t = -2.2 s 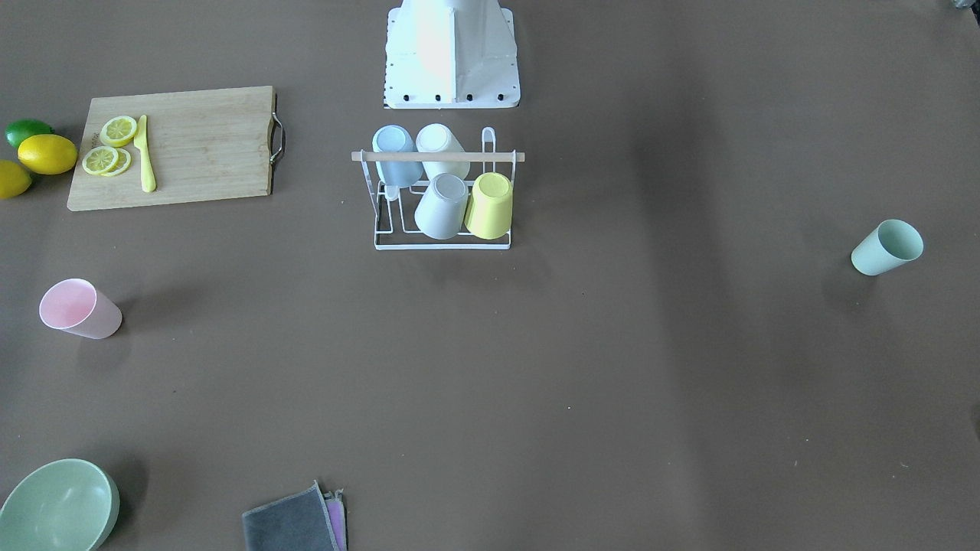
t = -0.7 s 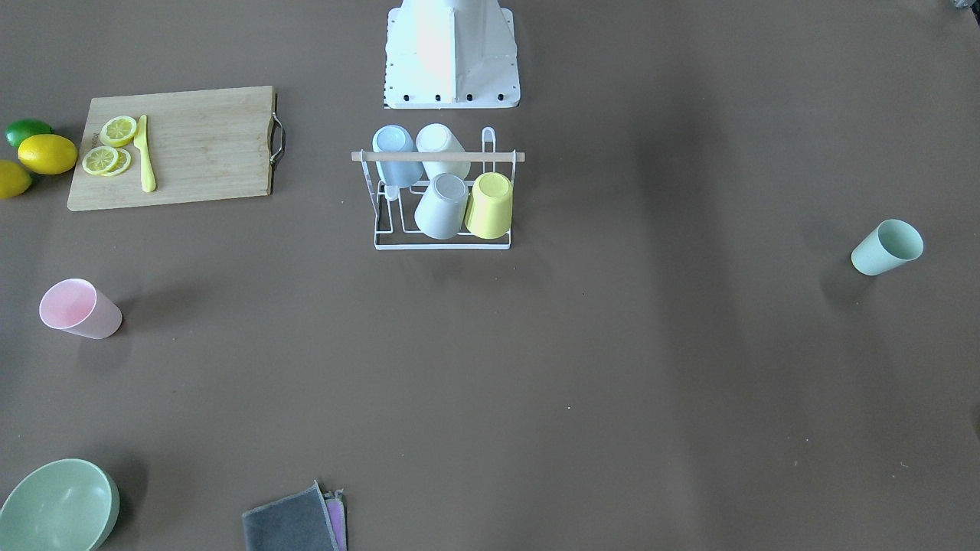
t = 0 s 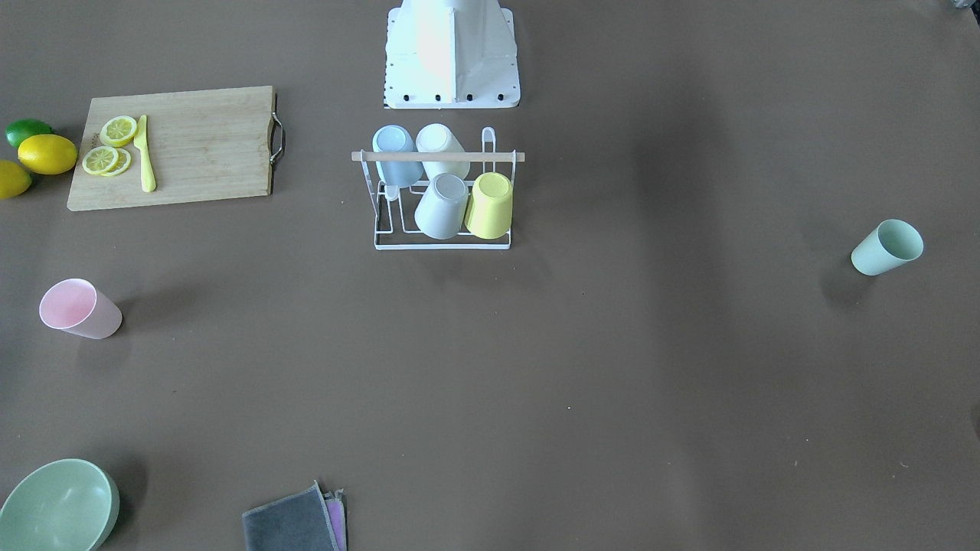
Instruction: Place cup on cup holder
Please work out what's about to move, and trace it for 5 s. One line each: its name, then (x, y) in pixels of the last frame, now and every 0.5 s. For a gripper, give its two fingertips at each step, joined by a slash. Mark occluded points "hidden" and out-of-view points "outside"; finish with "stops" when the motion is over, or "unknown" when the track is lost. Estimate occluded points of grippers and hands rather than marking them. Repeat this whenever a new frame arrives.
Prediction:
robot's left gripper: outside outside outside/(963, 188) (963, 248)/(916, 202) (897, 247)/(874, 198) (878, 241)/(863, 192) (884, 242)/(871, 195) (880, 248)/(869, 201) (878, 265)/(871, 218) stops
robot's right gripper: outside outside outside outside outside (53, 211)/outside (92, 228)/(18, 259) (99, 264)/(30, 300) (106, 279)/(44, 318) (105, 303)/(50, 348) (110, 298)/(62, 346)

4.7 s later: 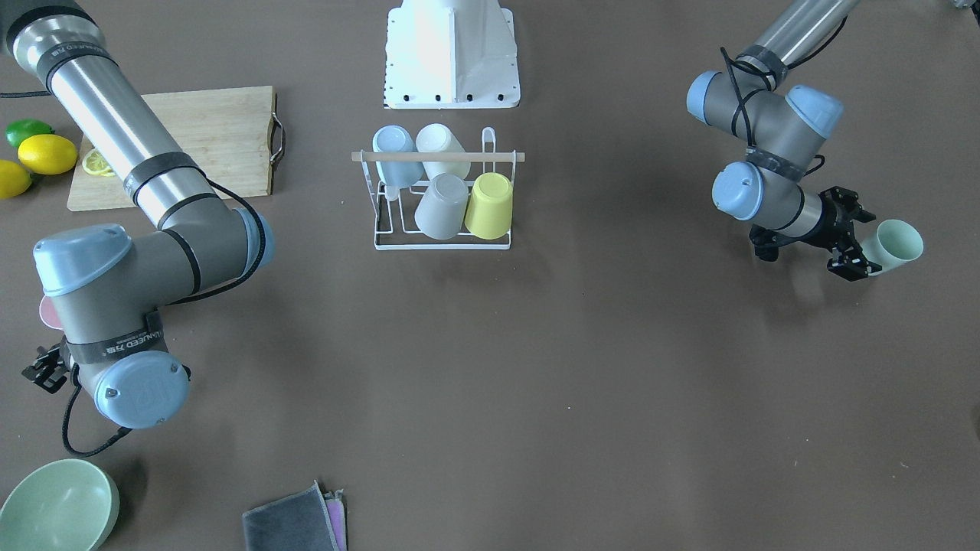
mint green cup: (887, 248) (888, 247) (889, 247) (891, 245) (893, 243) (895, 242) (899, 242) (903, 242) (919, 238) (938, 233) hidden
robot's left gripper: (877, 267)/(872, 221) (881, 266)/(876, 220) (885, 267)/(879, 221) (886, 267)/(880, 222) (893, 266)/(887, 222) (898, 266)/(892, 222) (904, 269)/(896, 224) (912, 267)/(905, 223) (916, 267)/(908, 224) (946, 258)/(943, 223) outside
robot's right gripper: (106, 302)/(54, 349) (113, 297)/(67, 345) (114, 299)/(74, 350) (111, 306)/(80, 361) (108, 312)/(81, 368) (103, 312)/(80, 369) (103, 305)/(77, 361) (109, 290)/(82, 345) (101, 280)/(75, 333) stops

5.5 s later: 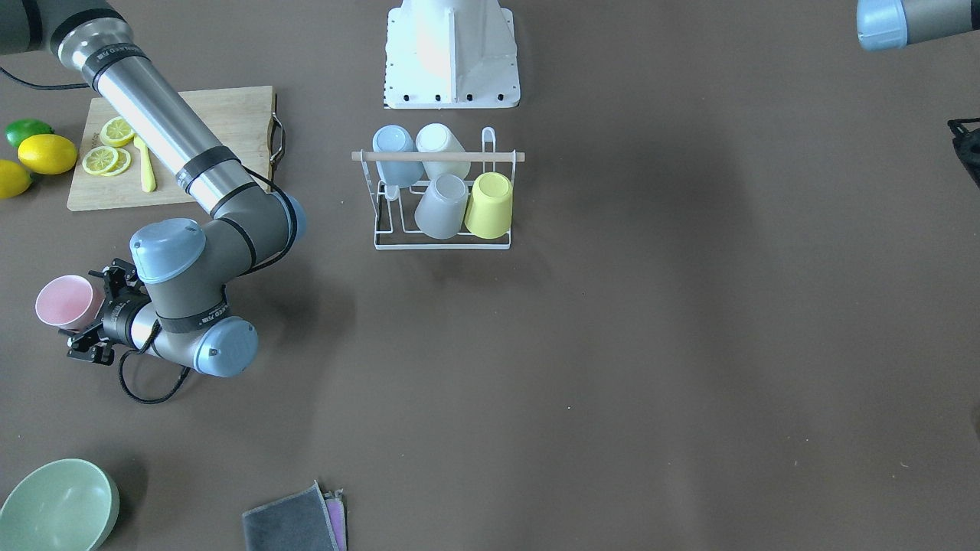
pink cup: (73, 305) (73, 305) (71, 304) (63, 300) (68, 289) (94, 265) (167, 252) (237, 240) (271, 242) (305, 244) (337, 233)
mint green cup: hidden hidden hidden hidden (964, 199) (929, 138) (781, 100) (640, 67) (584, 77) (528, 88) (488, 99)
robot's left gripper: outside outside outside outside/(963, 226) outside/(956, 208) (926, 178)/(873, 140) (722, 118)/(697, 80) (622, 94)/(608, 56) (528, 106)/(519, 68) (482, 113)/(478, 79) (472, 132)/(468, 99)
robot's right gripper: (94, 275)/(68, 329) (93, 276)/(68, 328) (88, 280)/(66, 325) (78, 282)/(59, 323) (73, 271)/(53, 313) (106, 242)/(80, 282) (174, 232)/(149, 273) (242, 218)/(221, 260) (281, 212)/(261, 256) (312, 239)/(294, 283) (363, 211)/(347, 253)

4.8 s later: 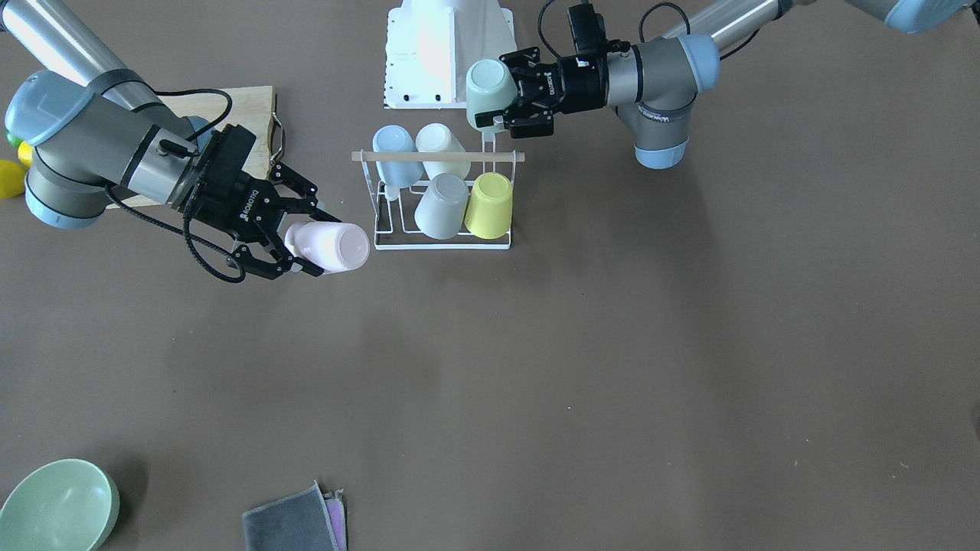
pink cup: (328, 245) (358, 208) (373, 195) (386, 185) (393, 180) (392, 181) (391, 182) (393, 207) stops
mint green cup: (490, 95) (483, 107) (483, 109) (485, 109) (485, 113) (485, 123) (484, 134) stops
robot's left gripper: (473, 126)/(468, 92) (469, 133)/(465, 100) (468, 126)/(464, 93) (471, 129)/(467, 98) (471, 133)/(467, 102) (475, 137)/(470, 97) (476, 136)/(470, 95) (480, 139)/(473, 97) (499, 154)/(488, 112) (561, 218)/(534, 174) (668, 286)/(624, 248)
robot's right gripper: (349, 222)/(334, 264) (373, 193)/(359, 235) (379, 175)/(364, 218) (400, 163)/(385, 205) (407, 163)/(393, 204) (404, 162)/(390, 202) (403, 159)/(389, 201) (397, 149)/(378, 203) (352, 158)/(336, 215) (242, 201)/(217, 258) (115, 244)/(75, 280)

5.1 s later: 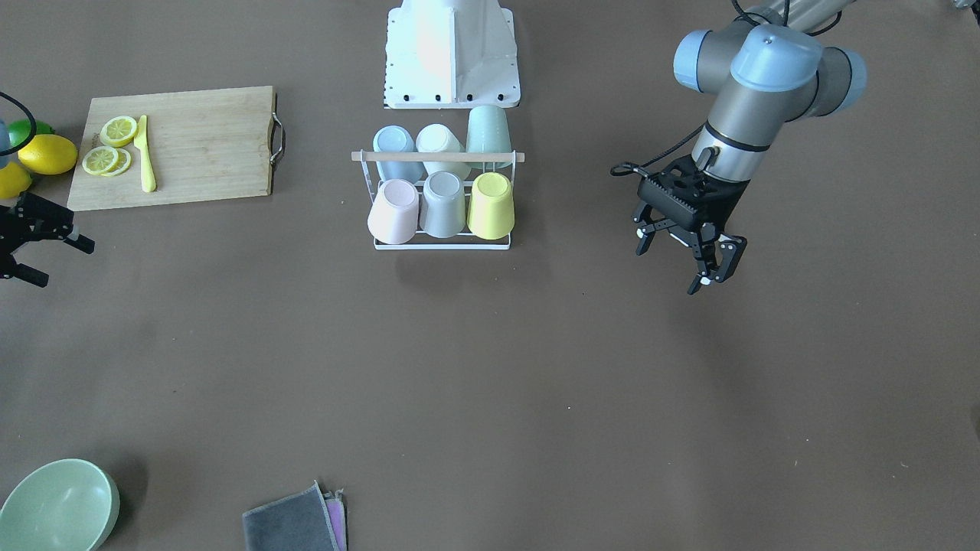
robot's left gripper: (691, 291)/(644, 255) (788, 271)/(733, 245) (886, 228)/(829, 213) outside/(954, 181) outside stops
robot's right gripper: (93, 251)/(51, 282) (25, 276)/outside outside outside outside outside outside outside outside outside outside

